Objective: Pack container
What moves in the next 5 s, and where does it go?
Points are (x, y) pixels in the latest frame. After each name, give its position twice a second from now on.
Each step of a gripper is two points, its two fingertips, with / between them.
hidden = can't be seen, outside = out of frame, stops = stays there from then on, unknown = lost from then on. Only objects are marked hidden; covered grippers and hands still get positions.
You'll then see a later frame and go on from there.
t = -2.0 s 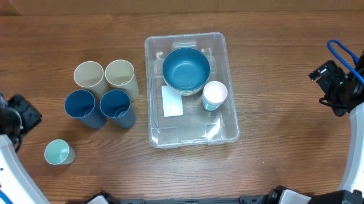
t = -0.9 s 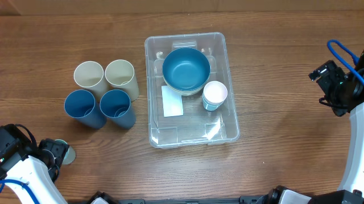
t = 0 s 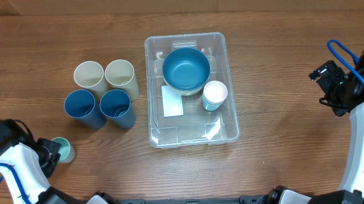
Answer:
small mint green cup: (60, 150) (37, 93) (136, 73) (200, 86) (215, 91) stops
robot's left gripper: (55, 162)/(55, 162) (15, 110)/(15, 110) (127, 65)/(127, 65) (197, 78)/(197, 78) (205, 76)/(206, 77) (184, 60)/(198, 72) (71, 58)/(93, 55) (57, 78)/(73, 72) (70, 77)/(80, 73) (84, 75)/(86, 74) (82, 76)/(82, 76)

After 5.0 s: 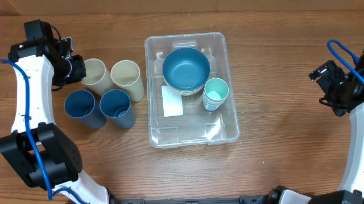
tall cream cup: (97, 77) (81, 50) (122, 35) (150, 63) (179, 92) (185, 98) stops
tall cream cup: (127, 80) (128, 80) (128, 80) (128, 80) (128, 80) hidden hidden hidden (128, 80) (129, 78) (137, 73)
robot's left gripper: (82, 76)/(82, 76) (59, 47)/(59, 47) (100, 34)/(100, 34) (158, 59)/(158, 59) (169, 80)/(170, 80) (176, 85)/(177, 85) (173, 82)/(182, 86) (119, 46)/(141, 52) (101, 65)/(117, 64) (117, 72)/(121, 72) (110, 60)/(110, 60)

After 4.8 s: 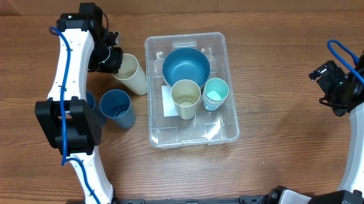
tall cream cup: (130, 74) (148, 70) (165, 70) (174, 80) (179, 88) (184, 94) stops
robot's left gripper: (117, 71)/(117, 71) (106, 34)/(106, 34) (145, 64)/(145, 64) (155, 76)/(155, 76) (159, 77)/(168, 80) (110, 67)/(124, 68) (45, 109)/(58, 100) (57, 124)/(68, 116) (46, 118)/(59, 108) (61, 111)/(72, 103) (69, 108)/(69, 108)

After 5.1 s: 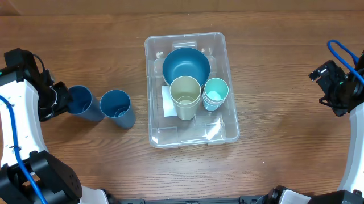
tall dark blue cup: (84, 104) (65, 54) (139, 77) (191, 99) (206, 113) (191, 120) (174, 115) (170, 115) (169, 116) (167, 118) (176, 121)
robot's left gripper: (68, 109)/(68, 109) (49, 61)/(49, 61) (138, 69)/(138, 69) (174, 94)/(174, 94) (194, 105)/(194, 105) (179, 112)/(179, 112) (162, 108)/(162, 108) (149, 97)/(149, 97) (149, 98)/(153, 99) (151, 100)/(157, 101) (87, 87)/(109, 84)

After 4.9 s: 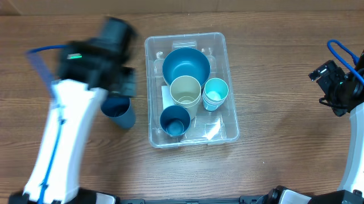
tall dark blue cup: (118, 109) (118, 109) (118, 109) (112, 87) (158, 98) (171, 112) (173, 117) (175, 119) stops
robot's left gripper: (110, 89)/(130, 89) (79, 96)/(97, 91) (105, 113)/(108, 112) (98, 95)/(98, 95) (145, 93)/(145, 93) (154, 105)/(154, 105) (153, 111)/(157, 113) (132, 91)/(156, 96) (43, 76)/(84, 65) stops
robot's right gripper: (313, 74)/(331, 99) (313, 74)/(331, 99) (313, 74)/(331, 99) (313, 74)/(331, 99) (313, 74)/(331, 99) (313, 74)/(331, 99) (313, 74)/(331, 99) (313, 74)/(331, 99) (313, 74)/(331, 99) (313, 74)/(331, 99) (309, 70)/(336, 91)

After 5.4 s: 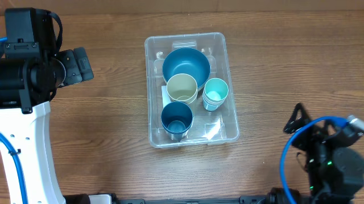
robot's left gripper: (41, 77)/(82, 66) (41, 77)/(82, 66) (41, 77)/(82, 66) (41, 77)/(82, 66) (37, 64)/(78, 52) (59, 78)/(99, 73) (86, 125)/(117, 119) (92, 131)/(121, 126) stops
robot's right gripper: (297, 105)/(324, 120) (265, 127)/(289, 135) stops

